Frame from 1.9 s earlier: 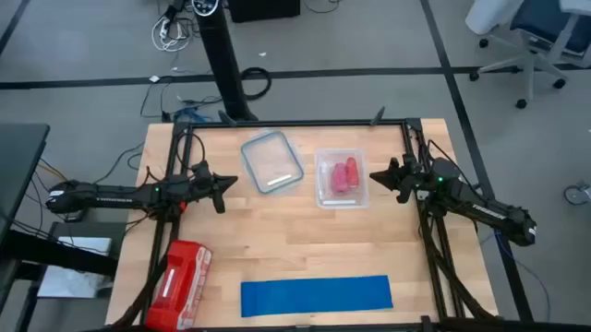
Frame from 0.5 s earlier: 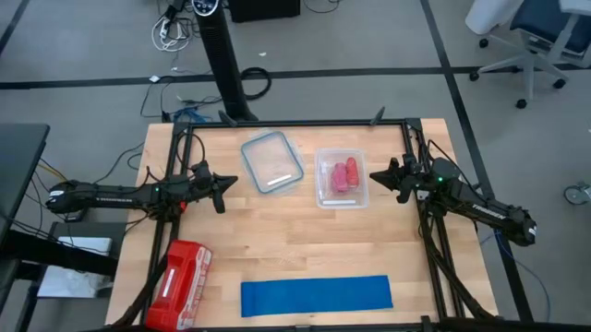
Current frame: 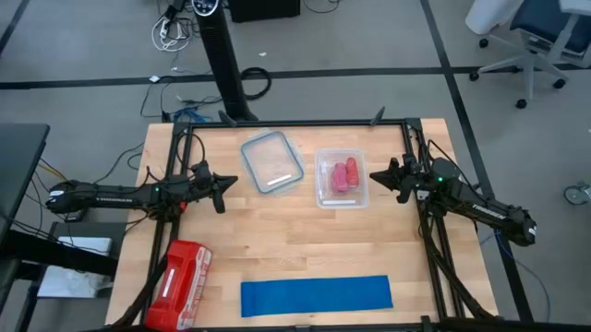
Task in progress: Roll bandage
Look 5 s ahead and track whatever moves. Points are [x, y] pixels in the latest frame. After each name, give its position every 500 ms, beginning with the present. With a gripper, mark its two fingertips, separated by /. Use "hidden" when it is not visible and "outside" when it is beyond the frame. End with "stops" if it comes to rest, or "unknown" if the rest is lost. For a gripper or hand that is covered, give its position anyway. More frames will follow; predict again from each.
robot's left gripper: [238, 179]/[238, 179] [238, 179]/[238, 179] [238, 179]/[238, 179] [238, 179]/[238, 179] [237, 172]/[237, 172] [232, 160]/[232, 160] [230, 142]/[230, 142] [251, 132]/[251, 132] [277, 144]/[277, 144] [250, 139]/[250, 139] [233, 139]/[233, 139]
robot's right gripper: [370, 175]/[370, 175] [370, 175]/[370, 175] [370, 175]/[370, 175] [370, 175]/[370, 175] [370, 175]/[370, 175] [370, 175]/[370, 175] [374, 164]/[374, 164] [399, 147]/[398, 147] [385, 151]/[385, 150] [345, 155]/[345, 155] [318, 185]/[318, 185]

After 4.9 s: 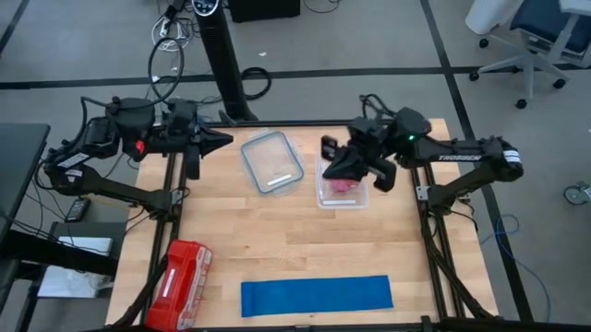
robot's left gripper: [234, 139]/[234, 139] [232, 144]/[232, 144] [231, 155]/[231, 155] [228, 203]/[228, 203] [218, 246]/[218, 246] [238, 283]/[238, 283] [242, 314]/[242, 314] [243, 317]/[243, 317] [248, 317]/[248, 317] [243, 312]/[243, 312] [245, 307]/[245, 307]
robot's right gripper: [323, 177]/[323, 177] [309, 213]/[308, 212] [343, 278]/[343, 278] [356, 289]/[356, 289] [361, 301]/[361, 301] [385, 304]/[385, 304] [384, 308]/[384, 308] [379, 304]/[379, 304] [378, 298]/[378, 298] [380, 299]/[380, 299] [381, 303]/[381, 303]

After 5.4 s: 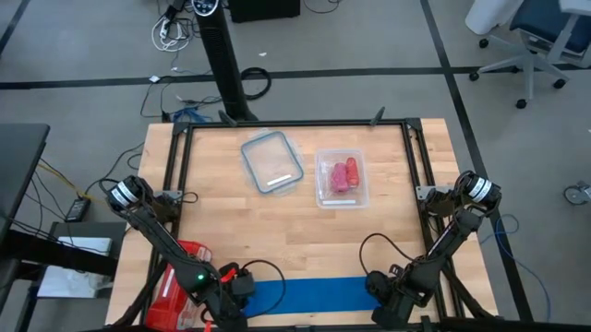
robot's left gripper: [248, 303]/[248, 303] [246, 303]/[246, 303] [247, 304]/[247, 304] [276, 306]/[276, 306] [263, 299]/[263, 299] [248, 299]/[248, 300] [254, 301]/[254, 301] [266, 298]/[266, 298] [281, 297]/[281, 297] [286, 298]/[286, 298] [265, 301]/[265, 301]

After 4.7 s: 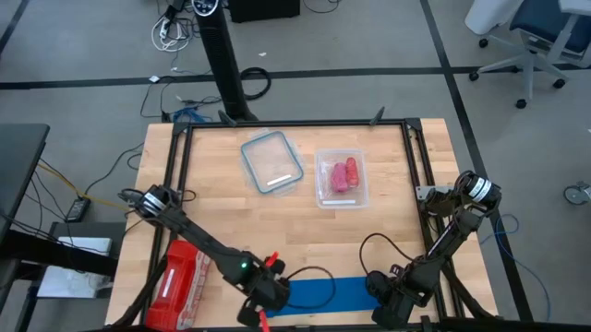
blue bandage: [324, 295] [326, 295] [327, 295] [328, 295] [328, 295] [329, 295] [331, 296] [332, 296] [332, 296] [343, 295] [346, 295]
robot's left gripper: [270, 300]/[270, 300] [267, 301]/[267, 301] [275, 301]/[275, 301] [285, 300]/[285, 301] [266, 303]/[266, 303] [260, 300]/[260, 301] [280, 303]/[280, 303] [266, 307]/[266, 308] [264, 301]/[264, 301] [295, 298]/[295, 298] [294, 304]/[294, 304]

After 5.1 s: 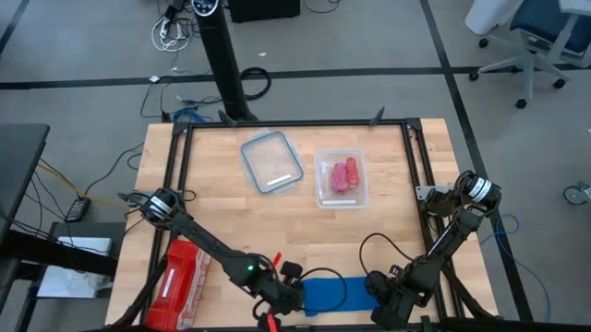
blue bandage: [347, 295] [347, 295] [347, 295] [362, 294] [359, 294] [359, 294] [359, 294] [359, 294] [357, 294] [347, 290] [336, 285]
robot's left gripper: [296, 306]/[296, 306] [299, 303]/[299, 303] [301, 297]/[301, 297] [329, 295]/[329, 295] [324, 301]/[324, 301] [323, 304]/[323, 304] [315, 302]/[315, 302] [306, 306]/[306, 306] [287, 306]/[287, 306] [280, 303]/[280, 303] [279, 301]/[279, 301]
robot's right gripper: [381, 303]/[381, 303] [381, 303]/[381, 303] [380, 303]/[380, 303] [381, 304]/[381, 304] [381, 304]/[381, 303] [383, 306]/[383, 306] [385, 314]/[385, 314] [363, 299]/[363, 299] [349, 293]/[349, 293] [344, 297]/[344, 297] [321, 280]/[321, 280]

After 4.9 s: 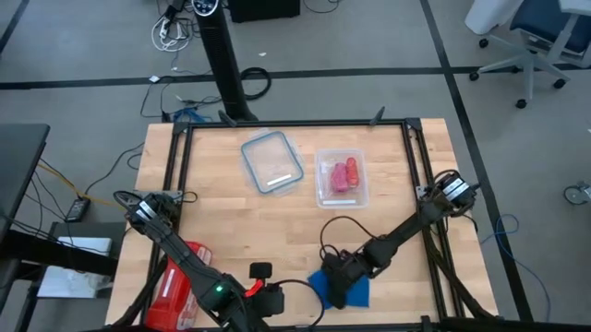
blue bandage: [339, 288] [326, 275] [326, 272] [325, 269] [326, 265] stops
robot's left gripper: [279, 300]/[279, 300] [279, 302]/[279, 302] [293, 303]/[293, 303] [301, 304]/[301, 305] [298, 309]/[298, 309] [301, 307]/[301, 307] [314, 317]/[314, 317] [334, 307]/[334, 307] [335, 313]/[335, 313] outside [282, 292]/[282, 292]
robot's right gripper: [326, 285]/[326, 285] [319, 276]/[319, 276] [347, 284]/[347, 284] [354, 271]/[354, 271] [350, 251]/[350, 251] [345, 259]/[345, 259] [331, 283]/[331, 283] [330, 278]/[330, 278] [332, 274]/[332, 274] [346, 277]/[346, 277] [341, 274]/[341, 274]

